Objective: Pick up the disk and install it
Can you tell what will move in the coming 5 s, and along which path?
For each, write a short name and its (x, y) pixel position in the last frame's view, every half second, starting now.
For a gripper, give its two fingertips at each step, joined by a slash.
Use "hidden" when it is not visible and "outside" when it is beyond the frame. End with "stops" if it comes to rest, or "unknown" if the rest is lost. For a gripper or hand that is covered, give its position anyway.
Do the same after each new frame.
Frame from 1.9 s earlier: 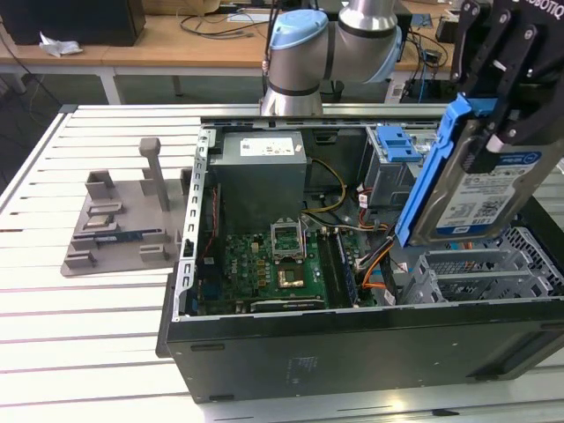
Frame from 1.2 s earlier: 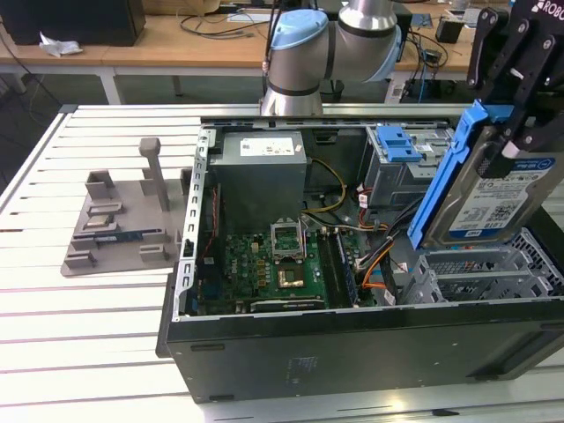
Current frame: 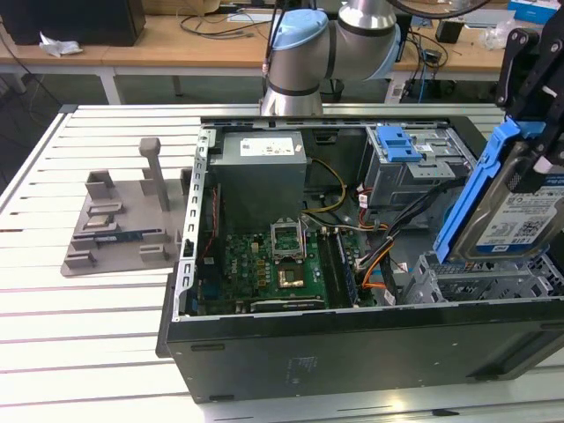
hard disk in blue caddy: (521, 192) (521, 195) (522, 196) (522, 196) (516, 200) (511, 203) (506, 207) (499, 210) (500, 210) (497, 216) (494, 222)
black two-finger gripper: (523, 190)/(515, 179) (524, 193)/(515, 181) (524, 194)/(516, 182) (524, 194)/(516, 182) (518, 198)/(509, 186) (511, 202)/(503, 190) (505, 206)/(496, 194) (494, 210)/(486, 197) (495, 210)/(487, 197) (492, 217)/(484, 205) (489, 223)/(481, 211)

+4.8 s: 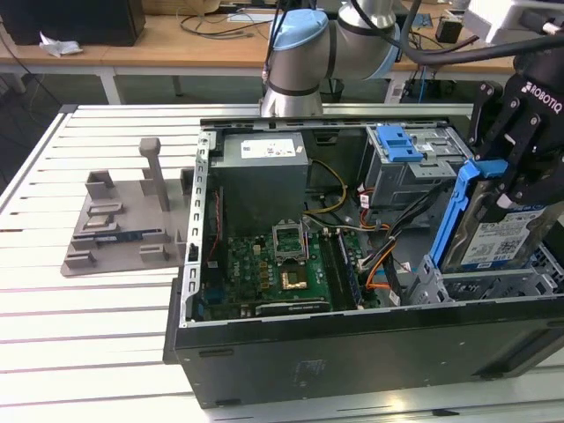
hard disk in blue caddy: (495, 220) (493, 225) (491, 230) (482, 249) (469, 278) (464, 290) stops
black two-finger gripper: (490, 221)/(482, 209) (487, 226)/(479, 214) (483, 231)/(476, 218) (482, 233)/(472, 216) (482, 234)/(466, 210) (479, 232)/(465, 211) (474, 226)/(469, 219) (477, 225)/(472, 219) (486, 224)/(481, 218) (499, 224)/(494, 217) (512, 223)/(507, 216)

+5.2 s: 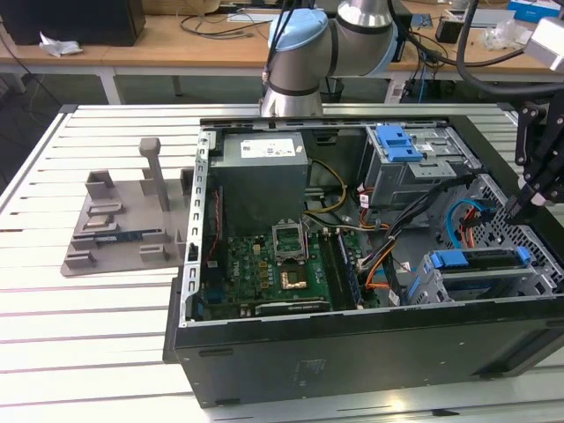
black two-finger gripper: (517, 223)/(512, 216) (517, 223)/(512, 216) (521, 223)/(510, 210) (524, 220)/(506, 200) (519, 208)/(501, 189) (514, 201)/(498, 183) (512, 198)/(496, 181) (510, 195)/(494, 178) (503, 191)/(487, 175) (499, 192)/(484, 178) (497, 197)/(484, 185)

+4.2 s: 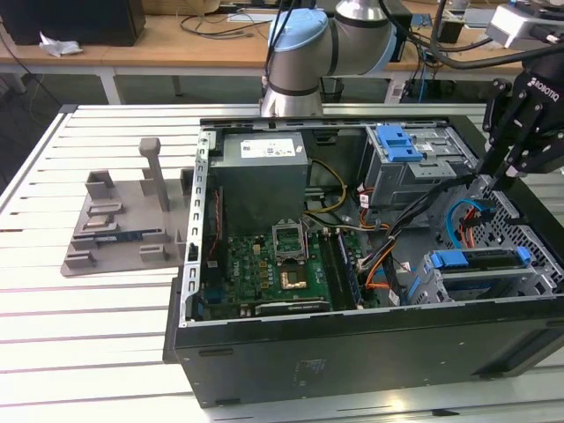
black two-finger gripper: (500, 189)/(484, 174) (498, 194)/(484, 181) (497, 199)/(484, 187) (495, 204)/(484, 194) (494, 209)/(485, 201) (494, 211)/(485, 204) (494, 213)/(486, 206) (494, 215)/(487, 208) (493, 216)/(486, 209) (489, 218)/(482, 211) (486, 220)/(479, 213)

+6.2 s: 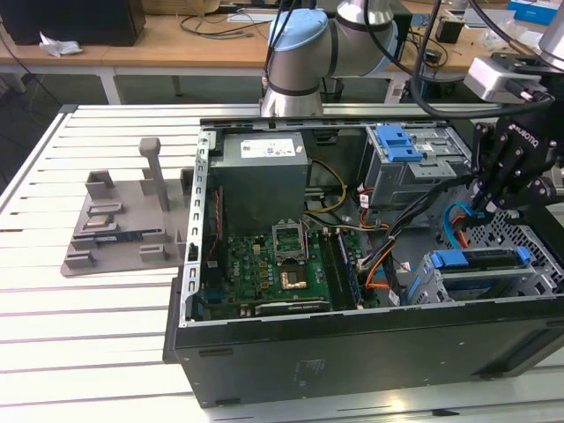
black two-finger gripper: (481, 223)/(474, 216) (480, 224)/(473, 217) (479, 225)/(472, 218) (478, 227)/(471, 219) (476, 228)/(470, 221) (475, 229)/(469, 222) (474, 231)/(468, 224) (473, 233)/(467, 226) (474, 235)/(468, 228) (480, 233)/(474, 226) (489, 236)/(483, 229)

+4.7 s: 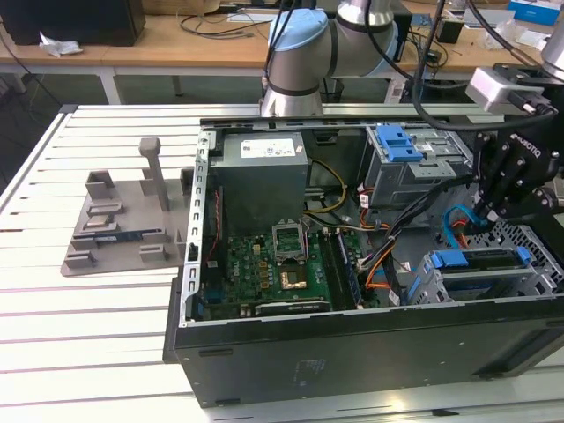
blue SATA cable: (458, 225) (467, 227) (475, 229) (479, 231) (479, 232) (479, 232) (479, 232) (479, 233) (472, 227) (465, 223) (465, 223)
black two-finger gripper: (482, 232)/(476, 225) (494, 239)/(488, 232) (505, 245)/(499, 238) (509, 251)/(503, 244) (510, 252)/(504, 245) (510, 252)/(504, 245) (510, 253)/(504, 246) (509, 255)/(503, 248) (515, 249)/(504, 236) (519, 242)/(506, 226) (519, 225)/(512, 217)

